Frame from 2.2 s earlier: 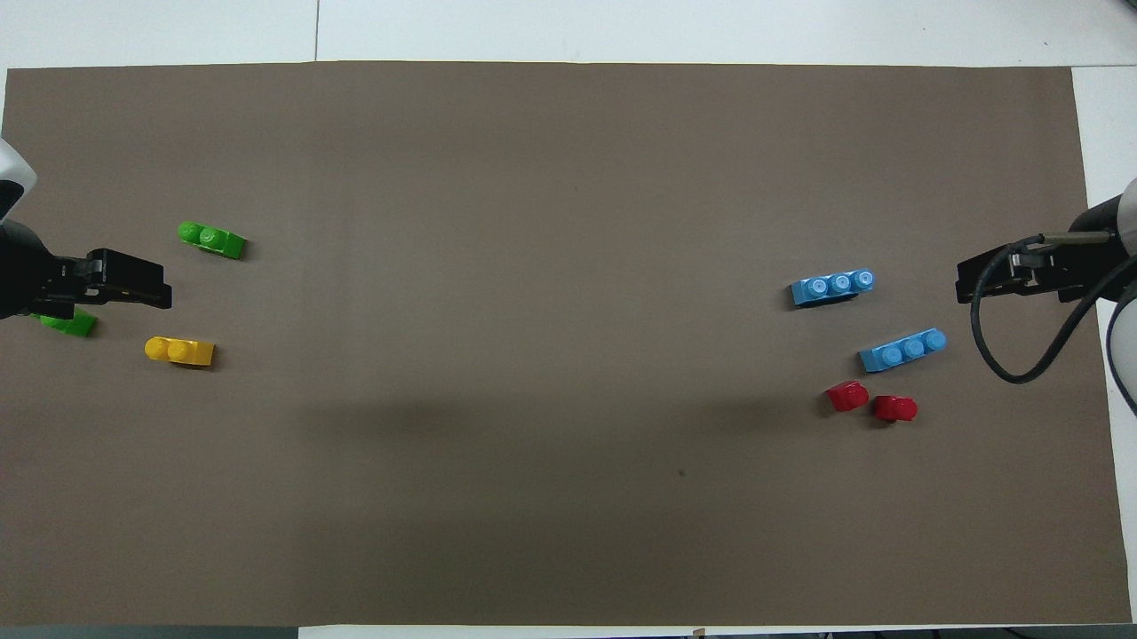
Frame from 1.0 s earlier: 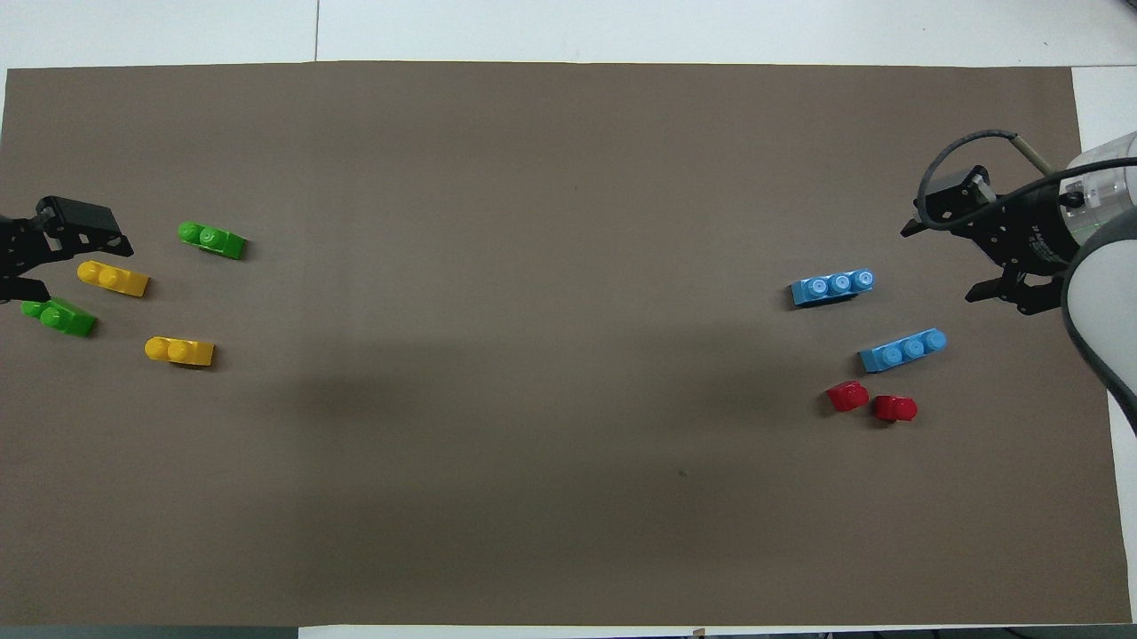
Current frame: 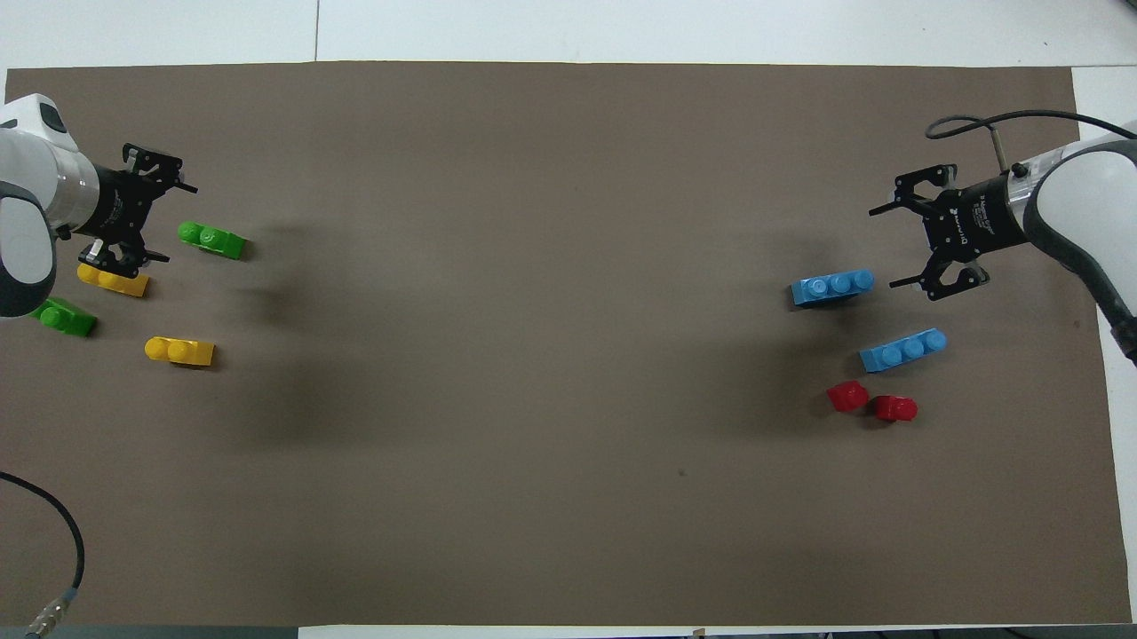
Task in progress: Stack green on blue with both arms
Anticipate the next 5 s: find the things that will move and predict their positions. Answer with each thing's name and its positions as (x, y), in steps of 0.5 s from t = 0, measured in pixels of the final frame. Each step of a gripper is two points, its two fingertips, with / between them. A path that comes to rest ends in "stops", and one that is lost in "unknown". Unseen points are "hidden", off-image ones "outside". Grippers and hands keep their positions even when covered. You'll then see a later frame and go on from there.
green toy brick: (211, 240) (211, 240) (211, 240) (211, 238) (204, 229) (209, 225) (248, 237) (312, 258) (409, 291) (462, 309) (476, 308)
long blue toy brick: (831, 288) (831, 288) (831, 288) (831, 288) (826, 282) (785, 261) (651, 231) (529, 275) (485, 305) stops
robot's left gripper: (185, 187)/(161, 250) (192, 183)/(170, 242) (200, 196)/(182, 254) (203, 209)/(191, 248) (196, 212)/(190, 233) (198, 209)/(188, 231) (246, 224)/(237, 249) (312, 242)/(307, 270) (401, 275)/(401, 302) (444, 295)/(446, 320) (458, 296)/(459, 319)
robot's right gripper: (887, 282)/(867, 219) (869, 300)/(847, 241) (853, 309)/(835, 251) (851, 302)/(838, 259) (854, 293)/(848, 271) (825, 258)/(818, 236) (629, 248)/(623, 223) (512, 313)/(509, 289) (513, 315)/(514, 293) stops

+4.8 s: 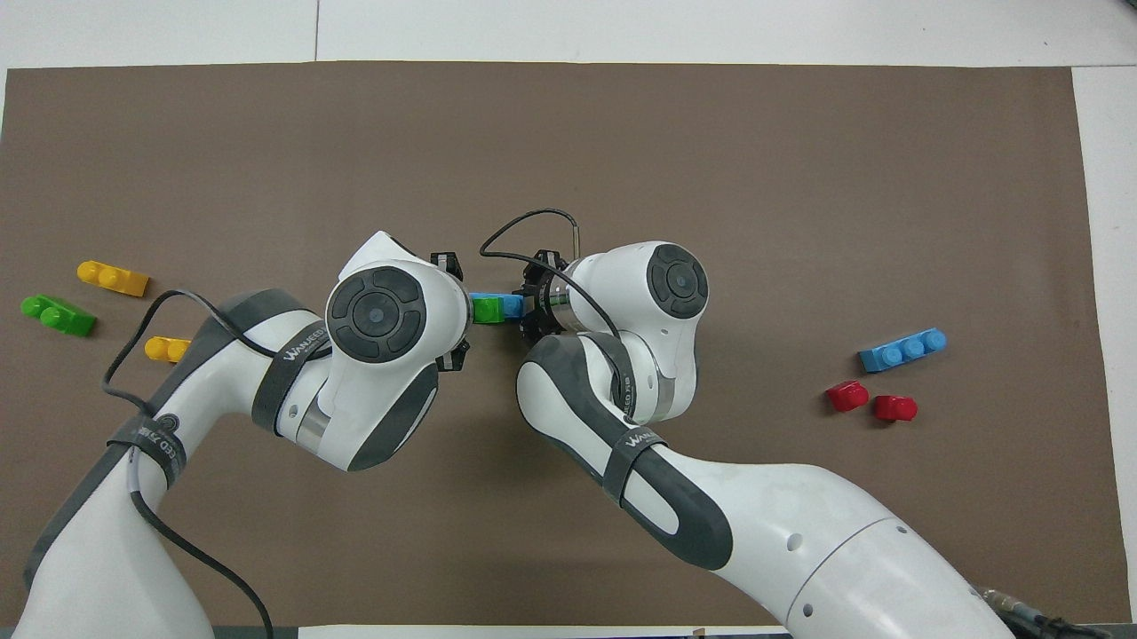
robot's left gripper: (457, 296)/(458, 320) (458, 294)/(460, 317) (448, 292)/(449, 315) (449, 293)/(449, 316) (416, 253)/(416, 317) (336, 211)/(333, 281) (262, 192)/(233, 259) (247, 202)/(185, 249) (212, 227)/(130, 252) (187, 285)/(95, 297) (160, 301)/(61, 308)
robot's right gripper: (518, 318)/(519, 296) (514, 319)/(515, 297) (514, 320)/(514, 297) (513, 321)/(513, 299) (530, 334)/(531, 281) (661, 287)/(651, 225) (858, 274)/(805, 225) (984, 284)/(900, 269) (1038, 297)/(945, 298) stops

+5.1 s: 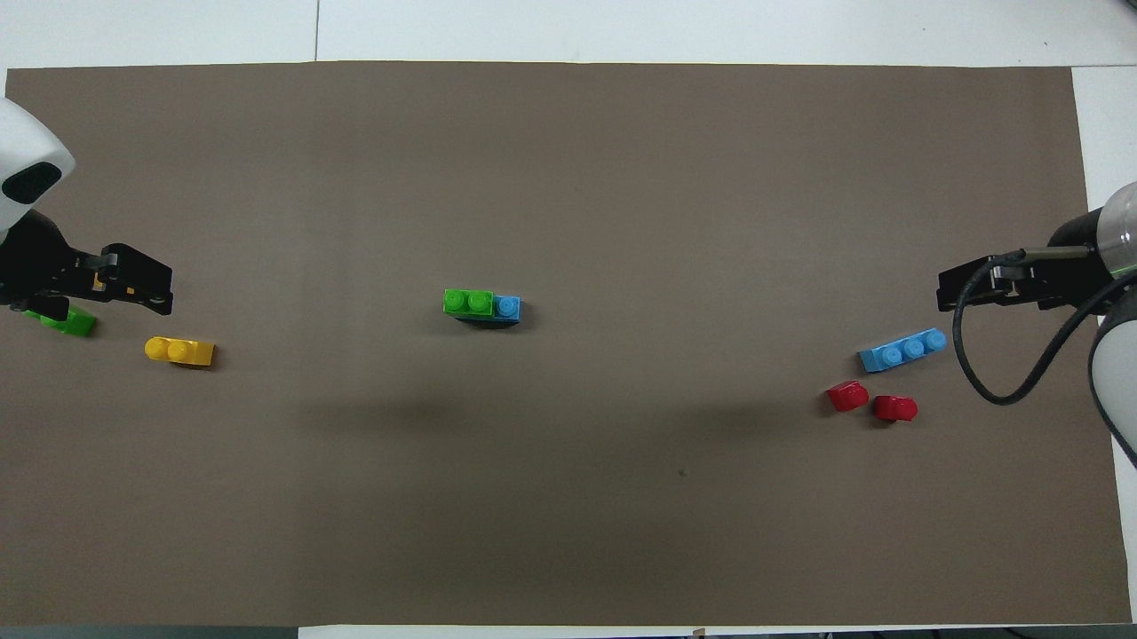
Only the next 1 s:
robot's left gripper: (160, 302)/(61, 308) (169, 266)/(74, 273) (168, 257)/(75, 265)

